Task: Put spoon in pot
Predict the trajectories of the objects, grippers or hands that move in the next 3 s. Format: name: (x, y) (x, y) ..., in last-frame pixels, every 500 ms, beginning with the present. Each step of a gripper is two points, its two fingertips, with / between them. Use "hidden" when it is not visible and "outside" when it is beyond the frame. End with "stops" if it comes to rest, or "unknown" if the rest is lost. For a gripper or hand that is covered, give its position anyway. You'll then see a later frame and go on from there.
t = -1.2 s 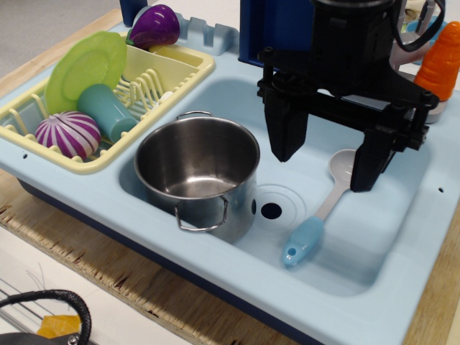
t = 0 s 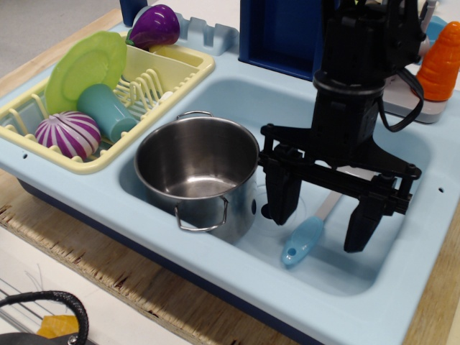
grey spoon with blue handle: (323, 207) (328, 208) (329, 208) (328, 209) (324, 207) (321, 197) (323, 171)
steel pot: (198, 176) (192, 174) (197, 172) (203, 171) (196, 168) (199, 168) (221, 175)
green plate: (86, 75) (87, 77) (87, 77) (85, 78) (81, 80) (79, 82) (81, 84)
black robot gripper: (280, 223)/(353, 251) (269, 233)/(337, 260) (279, 230)/(341, 259) (292, 225)/(346, 253) (292, 224)/(333, 244) (293, 213)/(323, 228) (294, 188)/(326, 201)

